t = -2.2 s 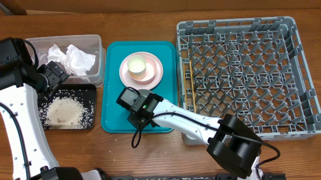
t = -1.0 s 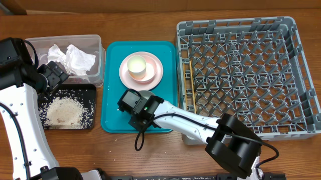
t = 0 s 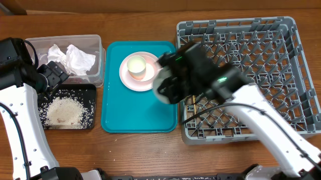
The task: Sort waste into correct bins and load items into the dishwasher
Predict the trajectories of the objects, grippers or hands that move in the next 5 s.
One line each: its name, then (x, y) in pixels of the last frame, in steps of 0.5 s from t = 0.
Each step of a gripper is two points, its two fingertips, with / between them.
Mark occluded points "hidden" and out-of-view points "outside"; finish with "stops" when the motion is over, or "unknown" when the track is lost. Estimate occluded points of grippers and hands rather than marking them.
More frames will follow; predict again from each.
gray bowl: (166, 87) (190, 94) (199, 99) (198, 101) (197, 104) stops
robot's right gripper: (159, 92)/(160, 92) (205, 78)/(205, 79) (202, 101)/(202, 101) (201, 104)/(201, 104) (202, 104)/(203, 105) (219, 97)/(219, 98) (229, 90)/(231, 92) (209, 114)/(212, 115) (216, 106)/(217, 106) (204, 109)/(204, 109) (202, 105)/(202, 105)

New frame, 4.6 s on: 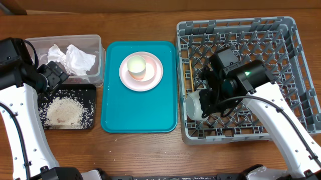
robot's right gripper: (203, 108)/(203, 108) (201, 103)/(201, 103) (190, 98)/(190, 98) (188, 103)/(188, 103) (206, 106)/(206, 106) (204, 93)/(205, 93) (166, 73)/(176, 70) (152, 77)/(162, 73) (143, 42)/(159, 35) (131, 51)/(141, 44) (121, 69)/(127, 64)

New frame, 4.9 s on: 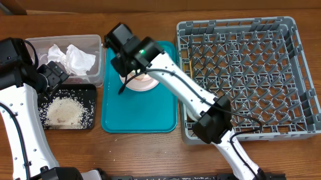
white cup: (137, 67) hidden hidden hidden hidden (163, 18) (189, 19) (189, 32) (189, 39) (191, 40) (197, 37)
robot's right gripper: (119, 68)/(127, 61) (131, 71)/(135, 67) (134, 71)/(135, 70) (136, 71)/(136, 71) (133, 55)/(133, 55) outside (198, 16)/(198, 16) (196, 29)/(196, 29) (197, 34)/(197, 34) (199, 36)/(200, 37) (204, 43)/(205, 44)

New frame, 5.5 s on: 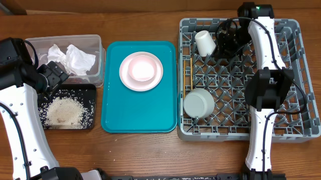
robot's right gripper: (214, 57)/(217, 58) (224, 35)/(227, 35) (196, 27)/(199, 26) (202, 38)/(202, 38) (210, 44)/(211, 44) (205, 30)/(205, 30) (209, 42)/(209, 42) (208, 48)/(210, 47) (186, 49)/(192, 49) (182, 65)/(188, 64) (181, 70)/(185, 70)

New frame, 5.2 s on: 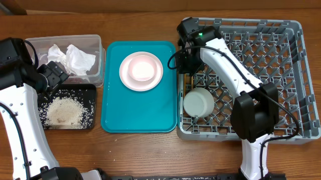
robot's right gripper: (180, 72)/(184, 71) (179, 78)/(183, 78) (178, 79)/(183, 78) (171, 62)/(177, 61) (131, 68)/(138, 65) (128, 71)/(137, 65) (130, 73)/(138, 68) (132, 80)/(139, 75) (136, 83)/(141, 79) (137, 84)/(143, 80) (135, 82)/(141, 78)

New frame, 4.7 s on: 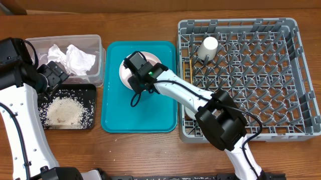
small pink bowl: (142, 69) (142, 69) (139, 69) (161, 59) (196, 49) (201, 66) (204, 68) (209, 72) (215, 76) stops
robot's right gripper: (135, 83)/(142, 78) (136, 81)/(140, 78) (137, 77)/(137, 77) (146, 53)/(146, 53) (200, 42)/(200, 42) (204, 61)/(204, 61) (210, 59)/(210, 59) (229, 59)/(230, 62) (234, 62)/(235, 66) (184, 61)/(189, 61) (145, 75)/(155, 73)

